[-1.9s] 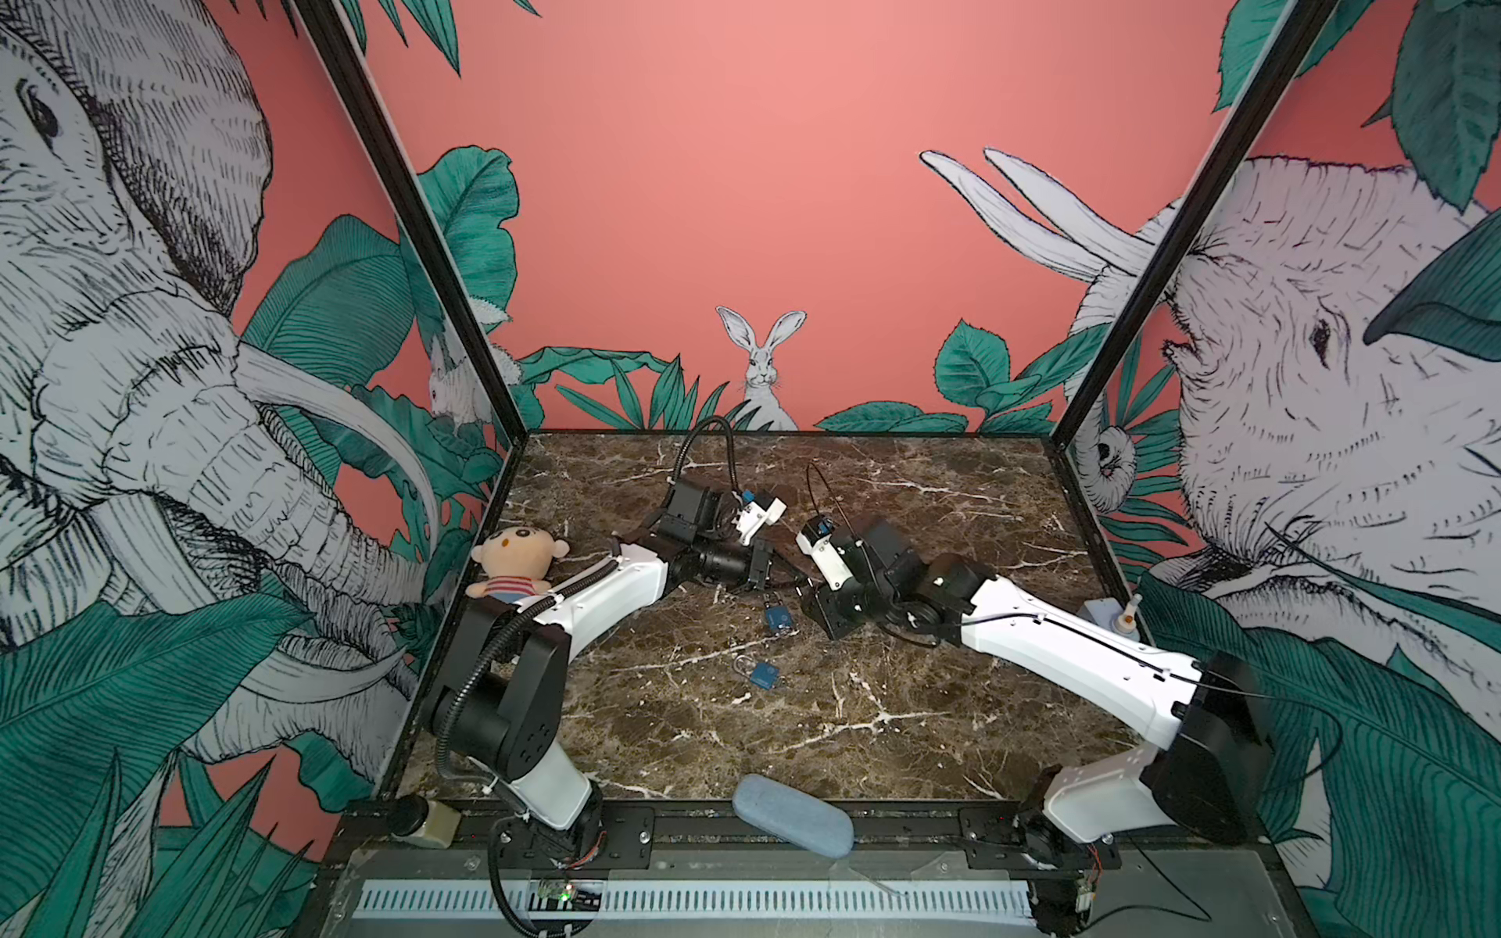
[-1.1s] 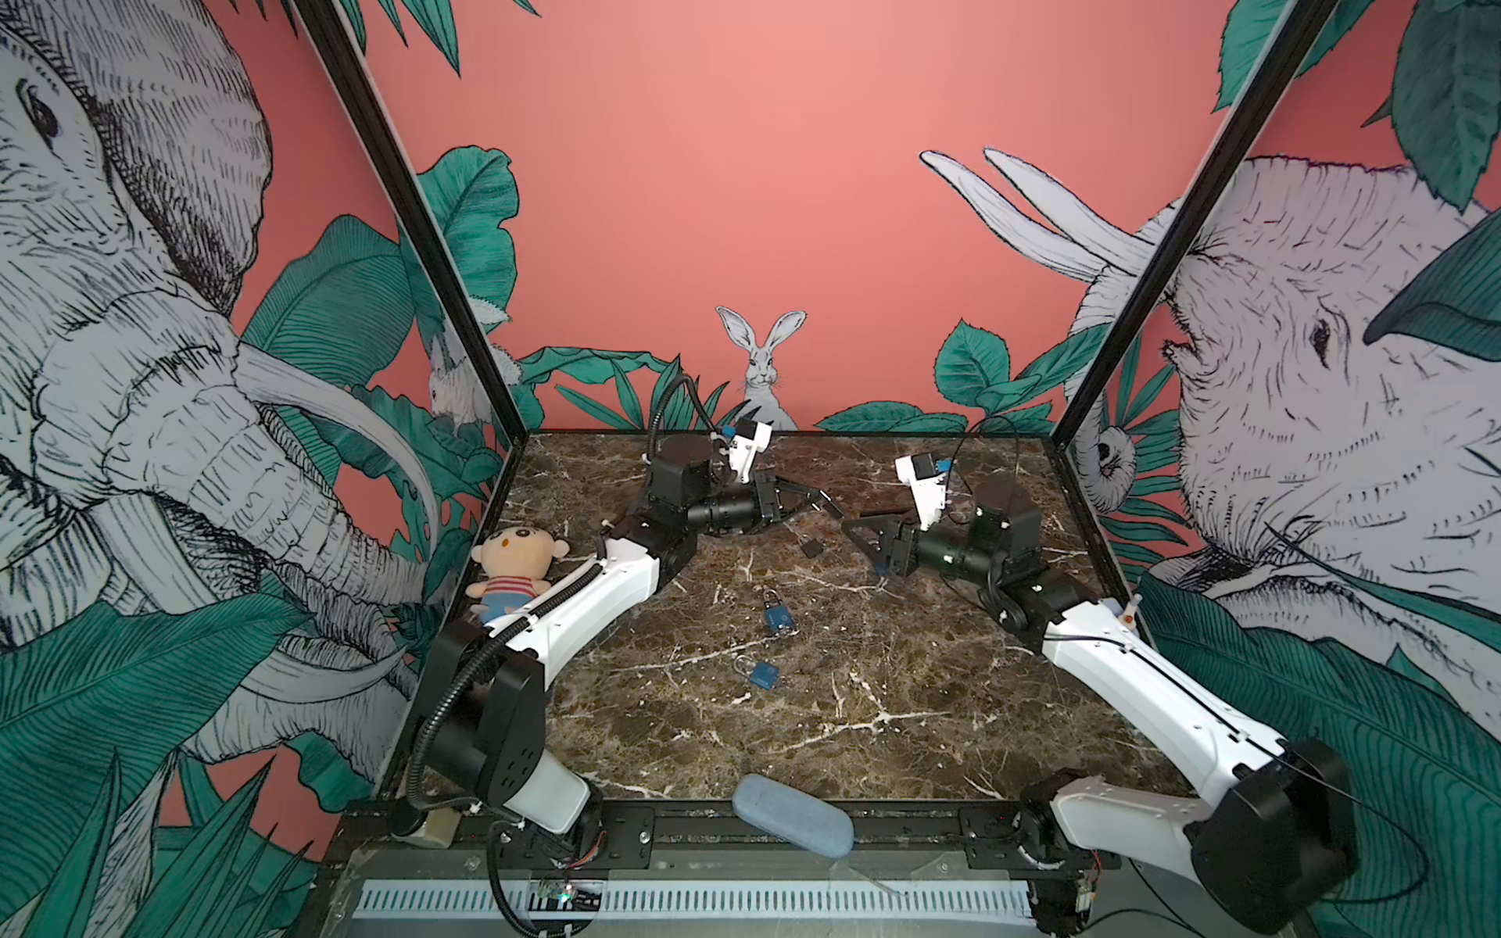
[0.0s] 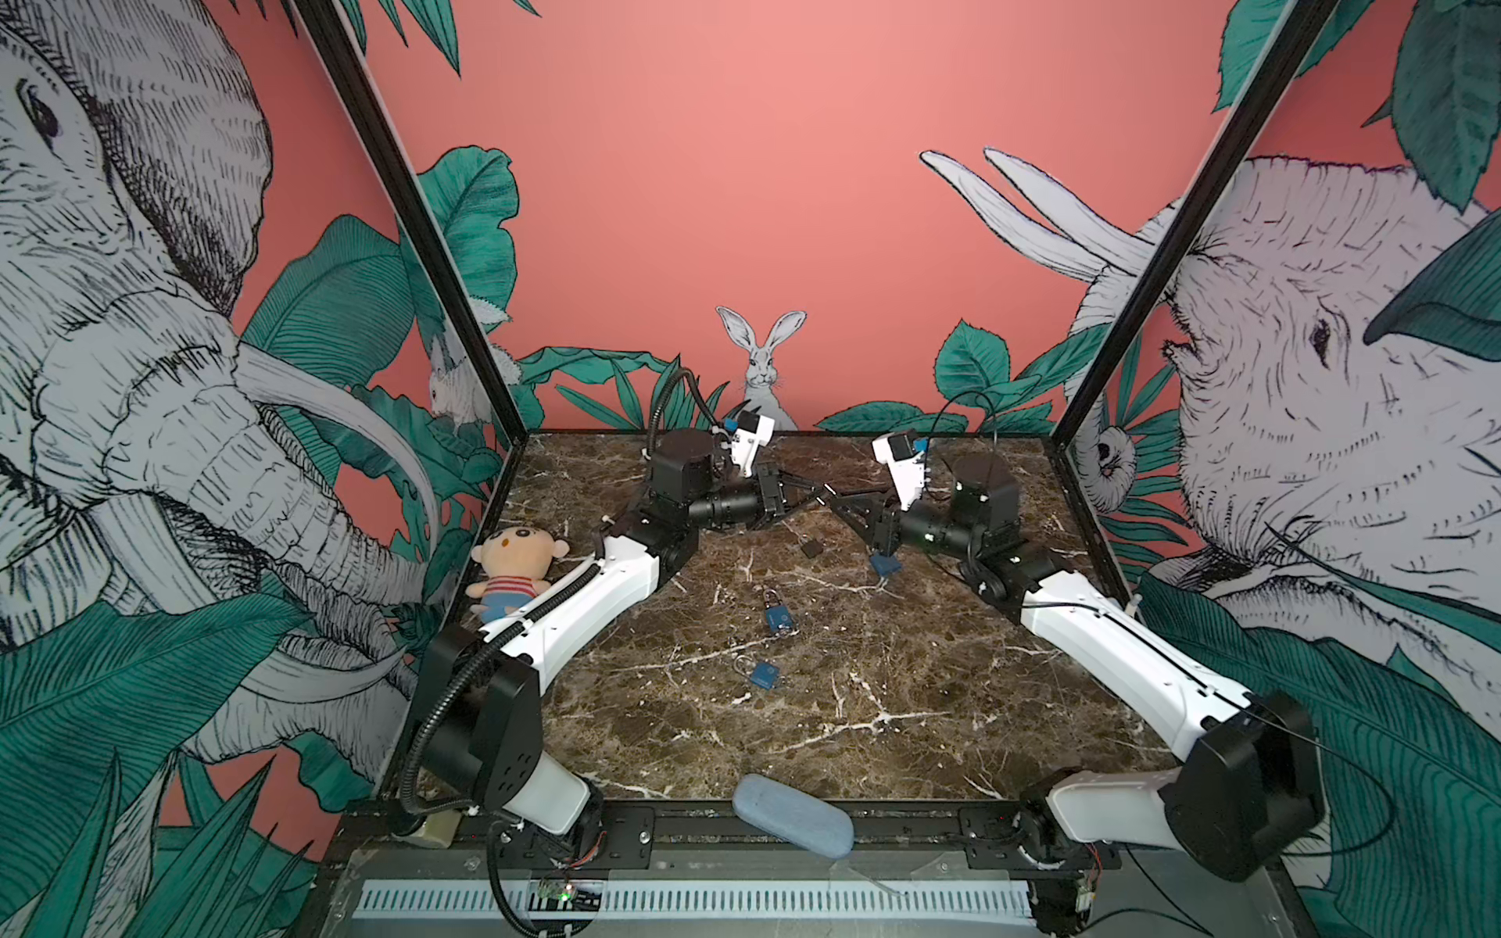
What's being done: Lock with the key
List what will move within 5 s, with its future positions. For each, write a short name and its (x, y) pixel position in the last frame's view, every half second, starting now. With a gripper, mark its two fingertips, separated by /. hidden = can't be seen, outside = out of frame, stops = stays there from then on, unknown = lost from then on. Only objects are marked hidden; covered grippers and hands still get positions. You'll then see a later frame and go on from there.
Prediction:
black padlock: (830, 495) (830, 492) (828, 492) (828, 492) (837, 518) (832, 524) (827, 530) stops
robot's left gripper: (824, 490)/(824, 489) (824, 487)/(825, 487) (823, 487)/(824, 486) (818, 493)/(824, 488) (786, 482)/(796, 479) (802, 518)/(810, 515) (812, 528)/(817, 526) stops
robot's right gripper: (831, 504)/(839, 498) (829, 502)/(836, 497) (830, 504)/(835, 500) (832, 508)/(835, 506) (839, 533)/(840, 532) (831, 544)/(832, 544) stops

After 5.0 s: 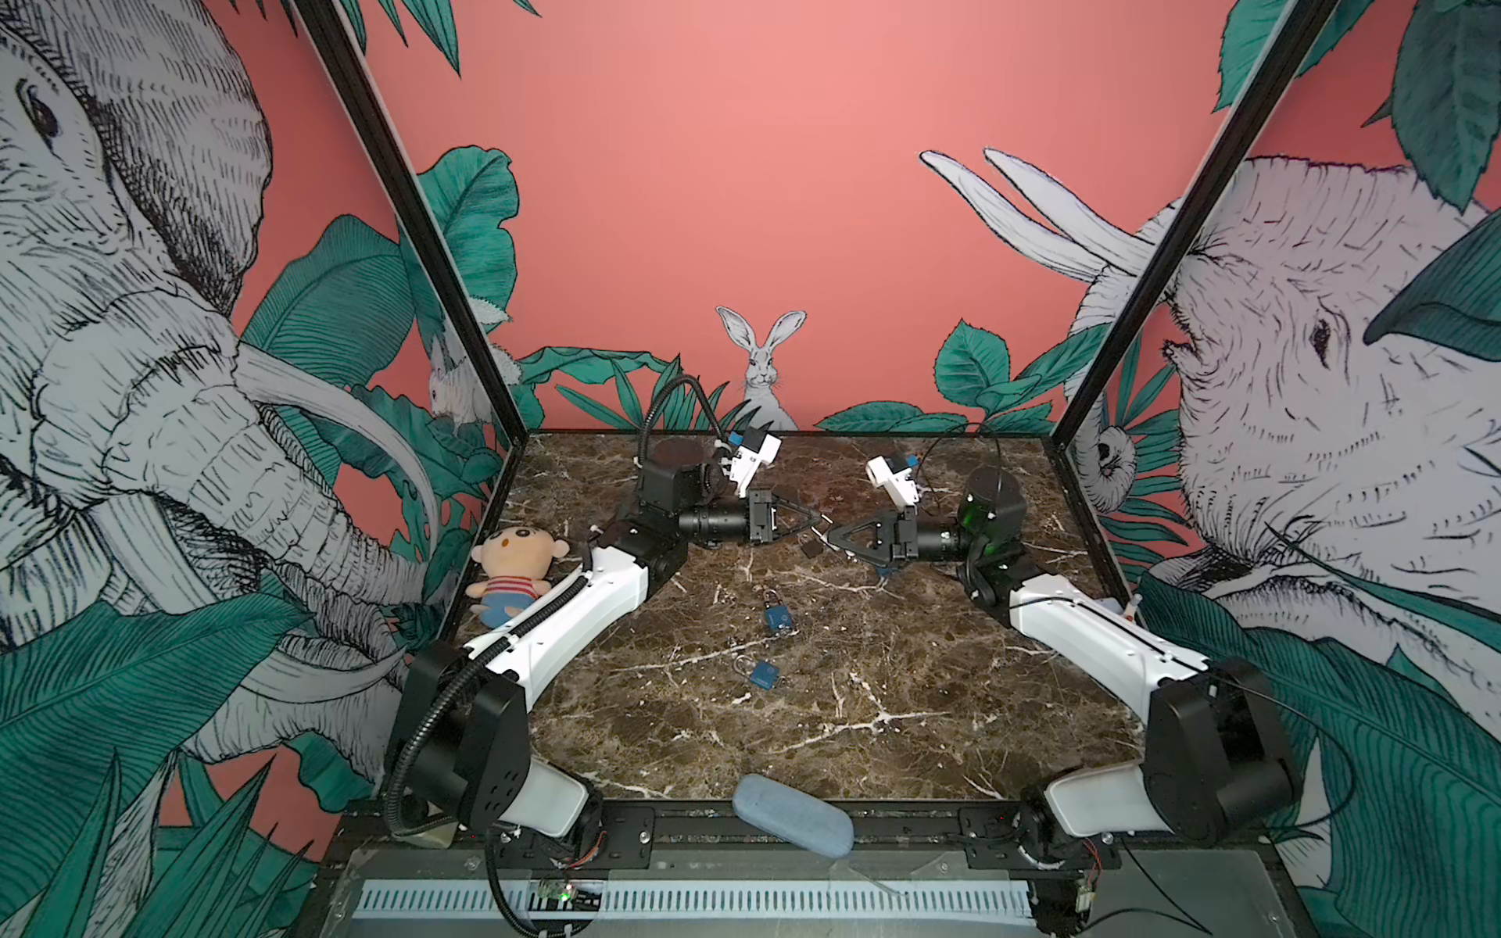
robot's left gripper: (821, 524)/(822, 524) (827, 542)/(828, 542) (828, 541)/(829, 540) (835, 541)/(836, 541) (833, 534)/(835, 533) (833, 530)/(833, 530) (829, 528)/(830, 528) (814, 515)/(815, 515) (806, 505)/(806, 504) (806, 501)/(806, 501) (798, 492)/(798, 492)

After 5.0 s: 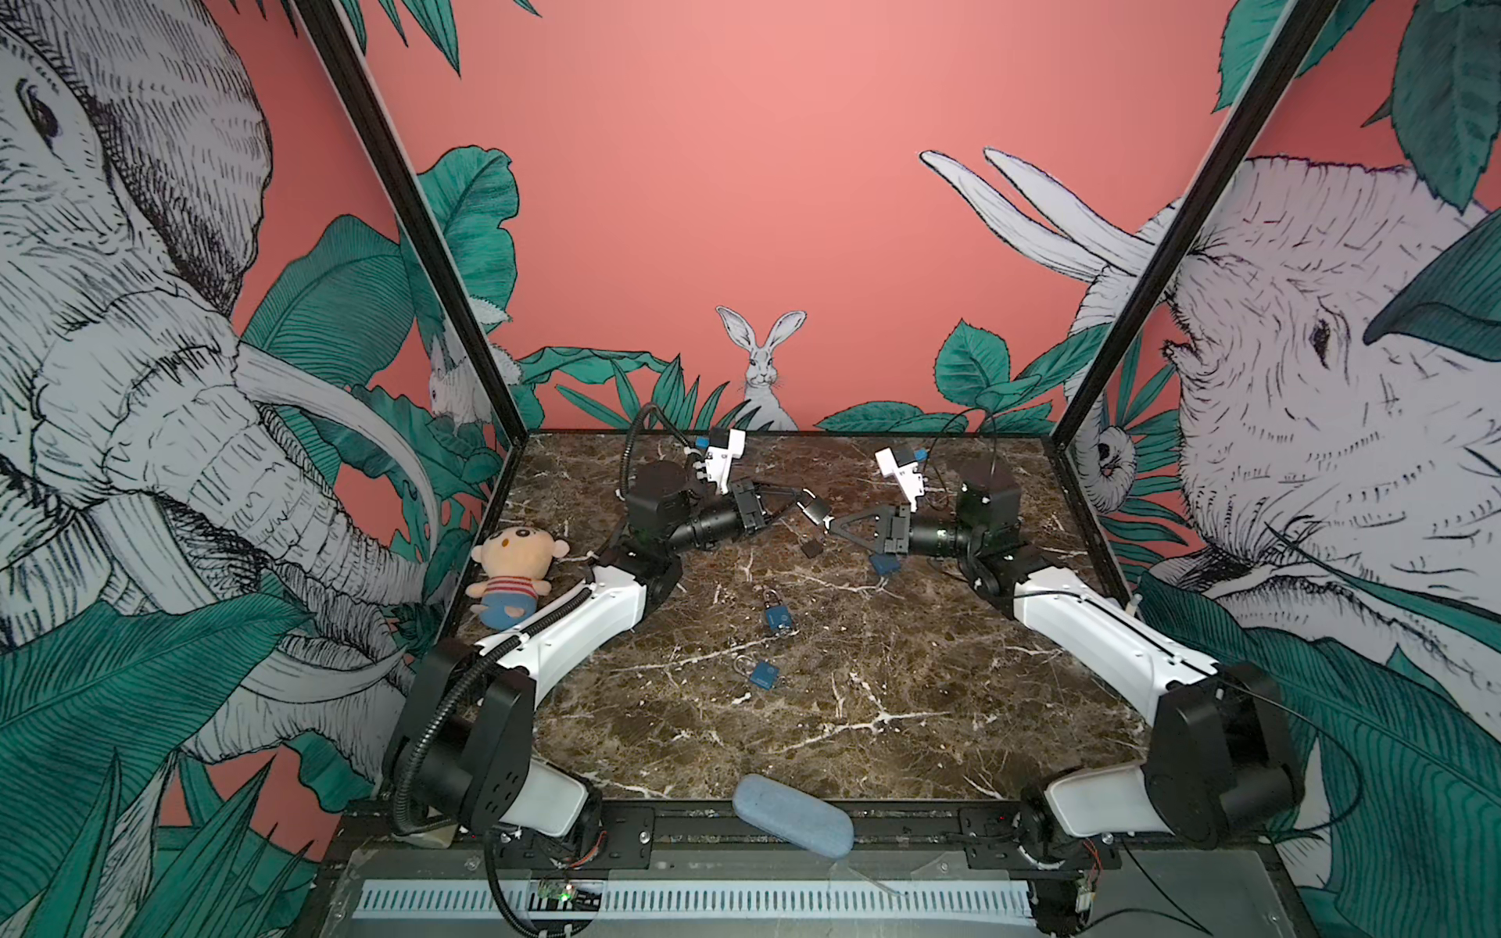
black padlock: (816, 514) (825, 541) (833, 569) (845, 594) (873, 610) (890, 618) stops
robot's left gripper: (798, 492)/(798, 492) (770, 480)/(770, 480) (770, 514)/(770, 514) (841, 581)/(842, 581) (886, 595)/(886, 595) (892, 600)/(893, 600) (888, 594)/(899, 590) (870, 580)/(882, 576) (846, 553)/(857, 551) (834, 556)/(844, 554) (826, 552)/(836, 549)
robot's right gripper: (832, 527)/(832, 527) (834, 540)/(835, 540) (870, 553)/(871, 553) (935, 572)/(935, 572) (951, 577)/(952, 578) (949, 580)/(949, 580) (945, 585)/(946, 585) (929, 593)/(929, 593) (914, 606)/(914, 606) stops

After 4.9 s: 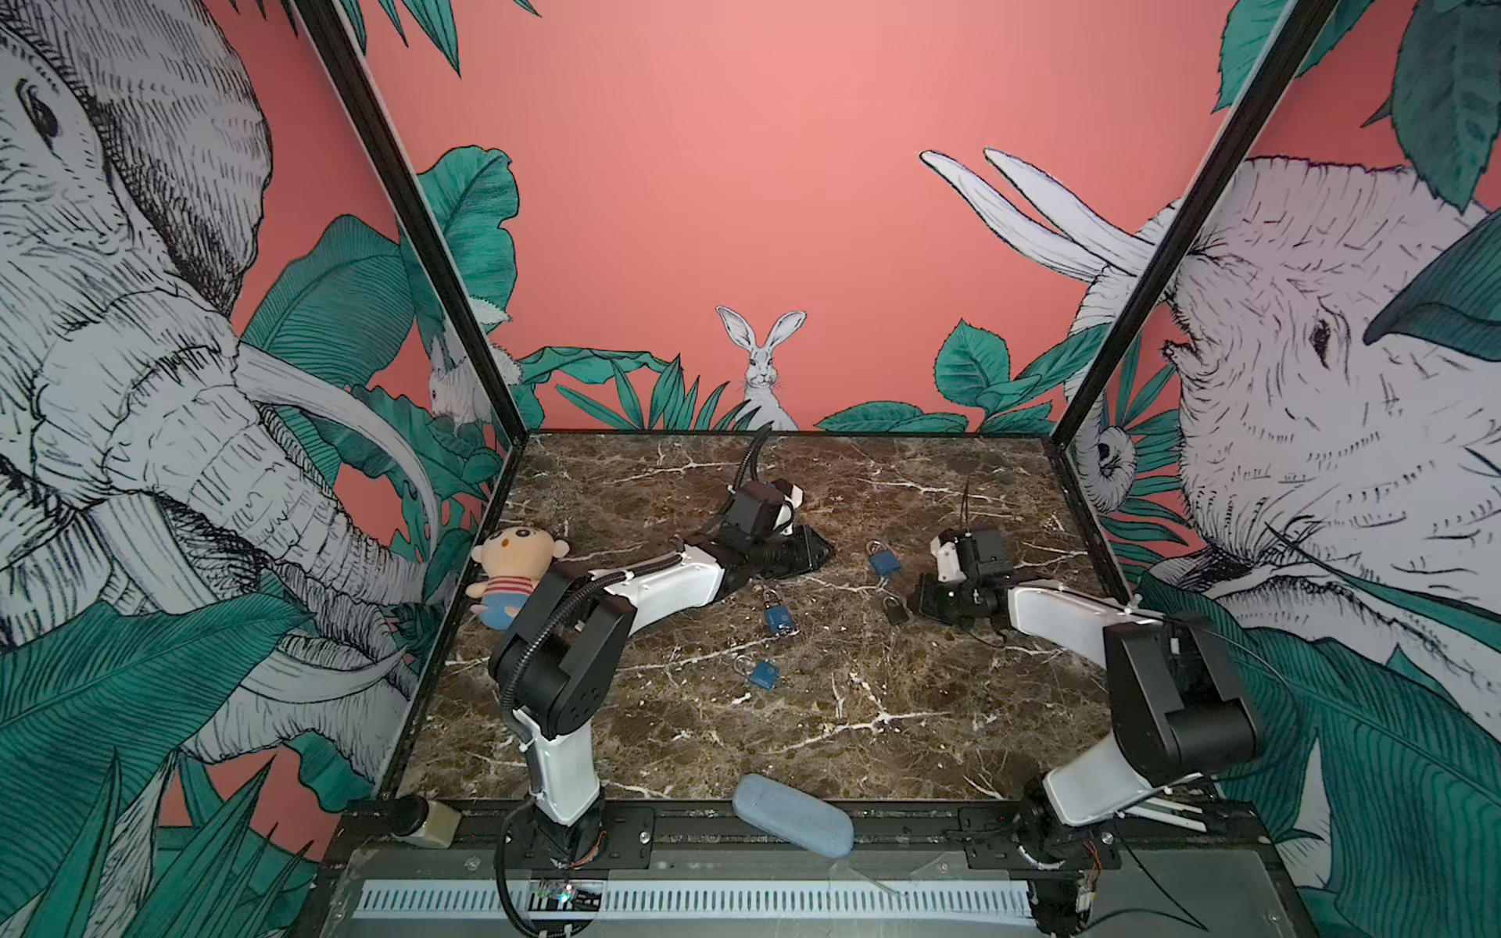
robot's left gripper: (826, 553)/(836, 549) (799, 543)/(809, 540) (713, 556)/(724, 551) (671, 558)/(682, 551) (671, 561)/(682, 554) (672, 562)/(683, 555) (673, 561)/(683, 554) (676, 561)/(686, 554) (688, 564)/(697, 558) (731, 574)/(741, 568) (747, 569)/(757, 562)
robot's right gripper: (908, 603)/(913, 605) (895, 596)/(902, 596) (818, 602)/(838, 599) (767, 615)/(792, 604) (768, 616)/(793, 605) (768, 622)/(789, 612) (770, 622)/(787, 613) (770, 621)/(786, 613) (766, 609)/(783, 601) stops

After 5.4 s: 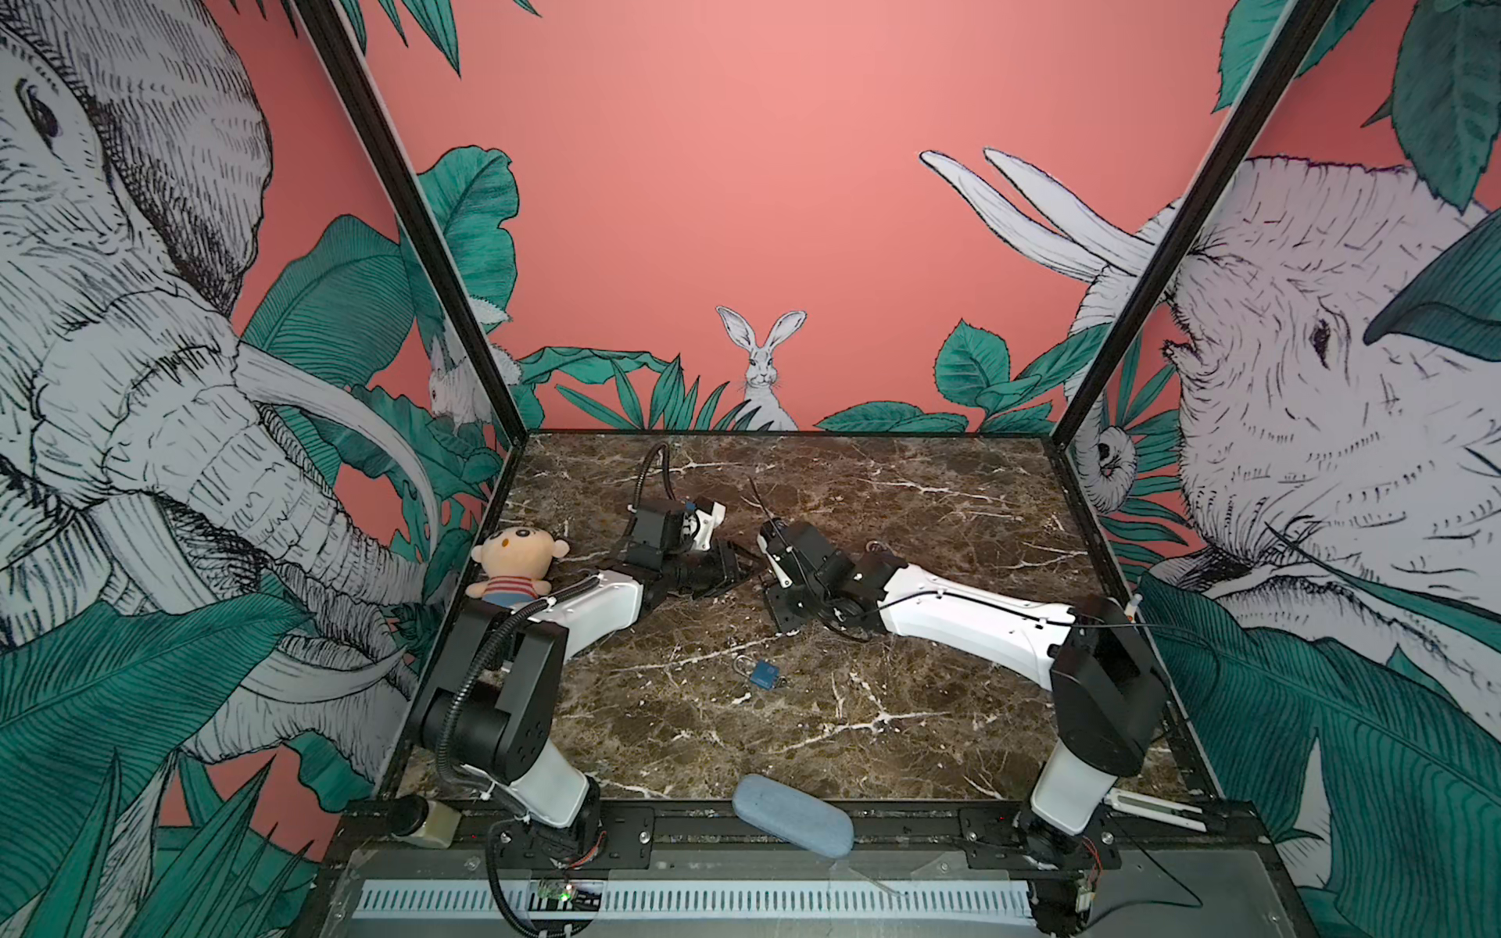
blue padlock: hidden hidden hidden hidden hidden (786, 570) (794, 530) (800, 516) stops
robot's left gripper: (757, 571)/(766, 565) (762, 570)/(770, 565) (766, 570)/(773, 566) (769, 571)/(773, 568) (775, 565)/(776, 564) (773, 540)/(774, 539) (781, 502)/(781, 500) (788, 488)/(789, 486) stops
robot's right gripper: (769, 602)/(785, 594) (768, 602)/(785, 594) (767, 602)/(784, 594) (767, 603)/(784, 594) (769, 603)/(785, 594) (800, 588)/(824, 580) (819, 557)/(838, 546) (804, 538)/(818, 529) (805, 524)/(815, 518) stops

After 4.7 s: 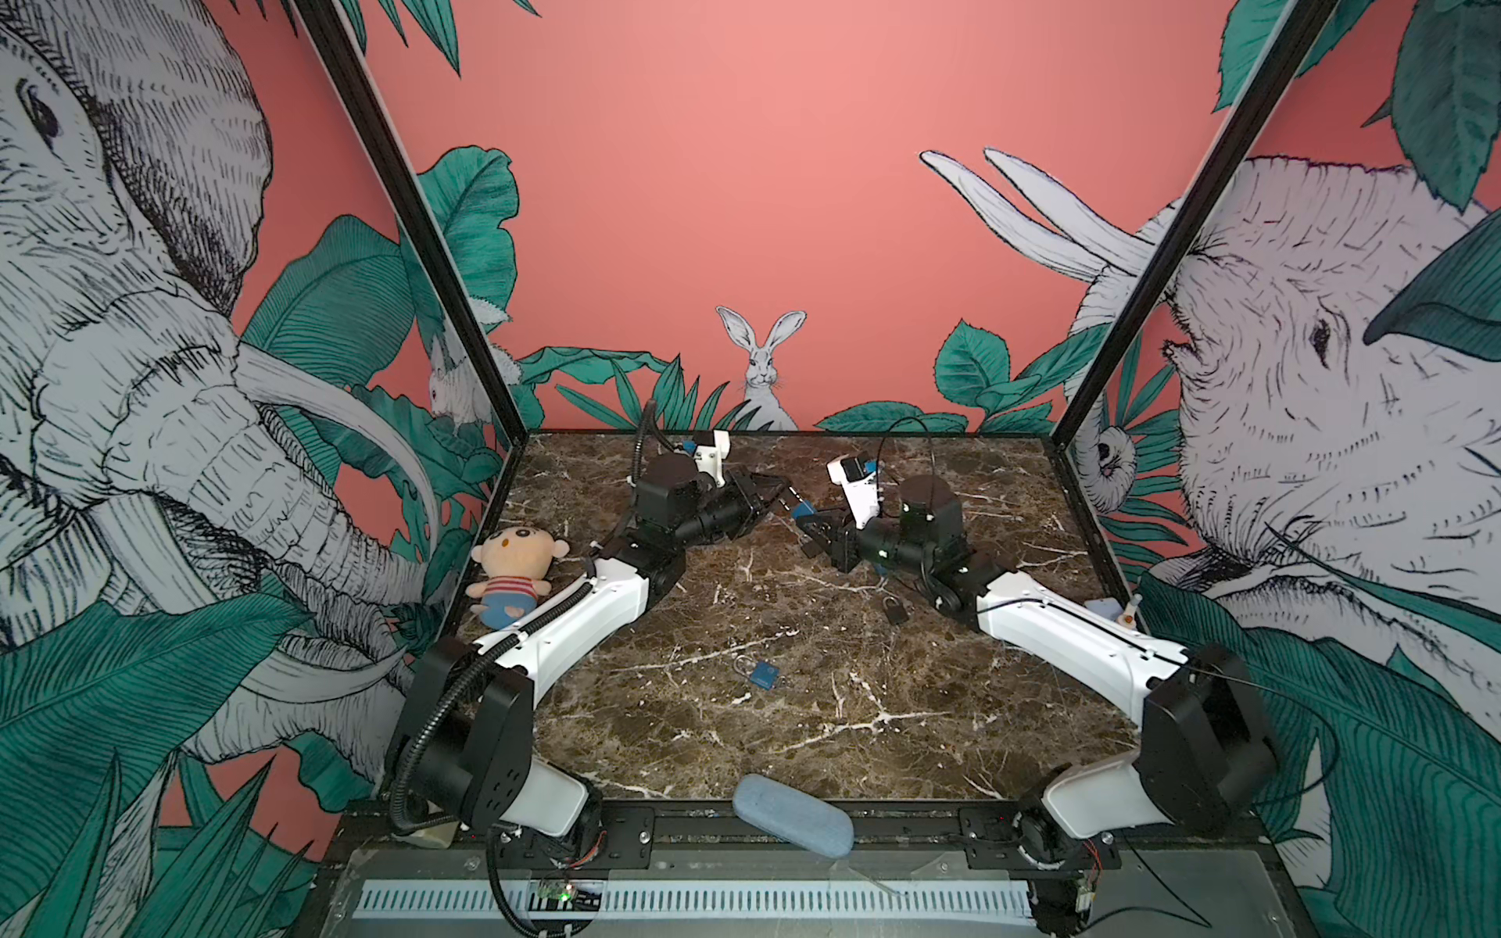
blue padlock: (800, 507) (808, 511) (818, 524) (818, 536) stops
robot's left gripper: (790, 483)/(791, 482) (784, 488)/(794, 481) (777, 504)/(787, 500) (790, 514)/(795, 513) stops
robot's right gripper: (801, 519)/(804, 516) (813, 512)/(816, 510) (819, 535)/(821, 535) (818, 544)/(820, 544) stops

